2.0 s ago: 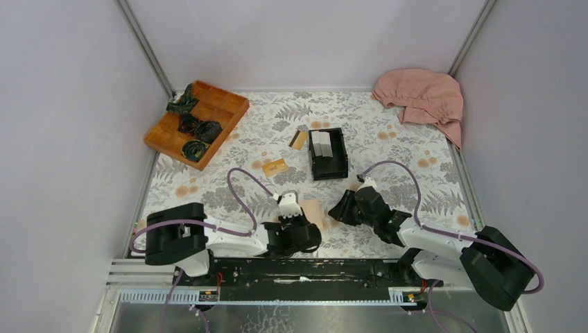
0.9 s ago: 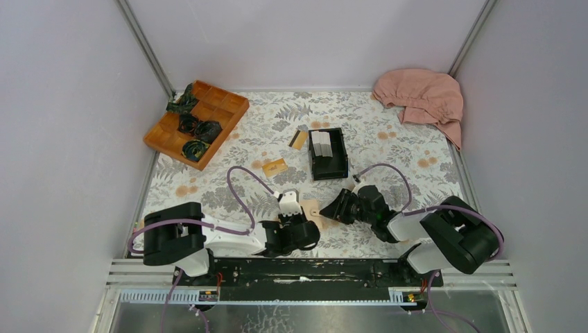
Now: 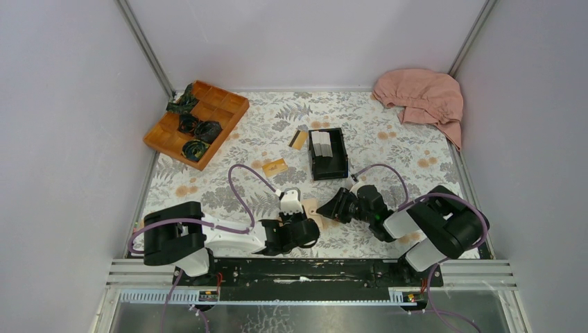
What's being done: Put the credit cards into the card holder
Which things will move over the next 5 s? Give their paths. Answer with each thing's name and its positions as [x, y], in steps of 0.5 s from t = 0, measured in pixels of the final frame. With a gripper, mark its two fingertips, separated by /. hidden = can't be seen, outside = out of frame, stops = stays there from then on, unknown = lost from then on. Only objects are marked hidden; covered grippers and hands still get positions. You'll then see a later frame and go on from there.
tan card holder: [310, 214] [309, 214] [308, 213] [306, 214] [304, 215] hidden hidden hidden hidden hidden [282, 222]
robot's left gripper: [306, 221]/[309, 221] [308, 221]/[309, 220] [308, 220]/[309, 220] [307, 221]/[307, 221] [306, 221]/[306, 221] [306, 220]/[307, 220] [289, 229]/[304, 226] [278, 230]/[299, 228] [266, 230]/[282, 225] [262, 235]/[267, 233] [268, 230]/[272, 228]
robot's right gripper: [317, 210]/[321, 212] [314, 208]/[319, 211] [311, 206]/[316, 208] [309, 206]/[316, 207] [307, 206]/[314, 206] [298, 205]/[304, 205] [296, 204]/[302, 204] [296, 204]/[302, 204] [297, 204]/[302, 204] [298, 205]/[303, 205] [297, 209]/[301, 209]

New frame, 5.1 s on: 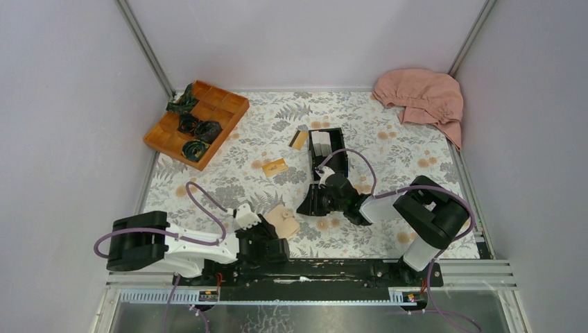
tan card holder: [282, 222] [286, 216] [289, 211] stops
robot's left gripper: [268, 228]/[273, 225] [267, 220]/[273, 218] [274, 214]/[279, 213] [275, 213]/[280, 211] stops
robot's right gripper: [298, 211]/[301, 210] [298, 211]/[302, 211] [299, 210]/[304, 211] [304, 204]/[308, 207] [301, 198]/[305, 201] [295, 198]/[300, 200] [294, 199]/[300, 201] [302, 199]/[309, 202] [303, 201]/[310, 203] [299, 203]/[305, 206] [296, 202]/[303, 204]

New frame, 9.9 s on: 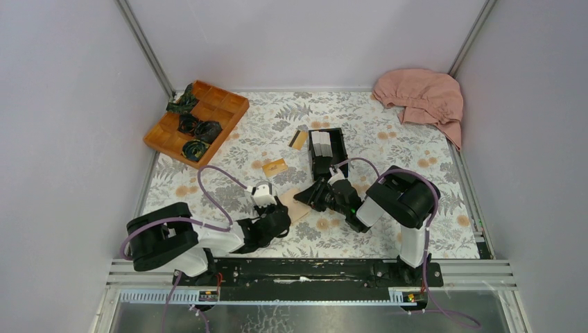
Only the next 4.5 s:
tan card holder: [296, 205] [299, 205] [302, 206] [304, 206] [306, 206] stops
robot's left gripper: [283, 209]/[287, 209] [285, 209]/[289, 209] [288, 210]/[291, 209] [290, 209]/[294, 208] [292, 208]/[296, 208] [293, 208]/[296, 208] [294, 208]/[297, 208] [279, 213]/[293, 211] [271, 217]/[281, 215] [262, 215]/[281, 212]
robot's right gripper: [295, 196]/[298, 198] [297, 197]/[301, 199] [300, 198]/[304, 200] [303, 199]/[307, 202] [305, 200]/[310, 202] [308, 201]/[312, 203] [309, 201]/[312, 203] [308, 197]/[316, 201] [331, 200]/[341, 202] [349, 197]/[366, 199]

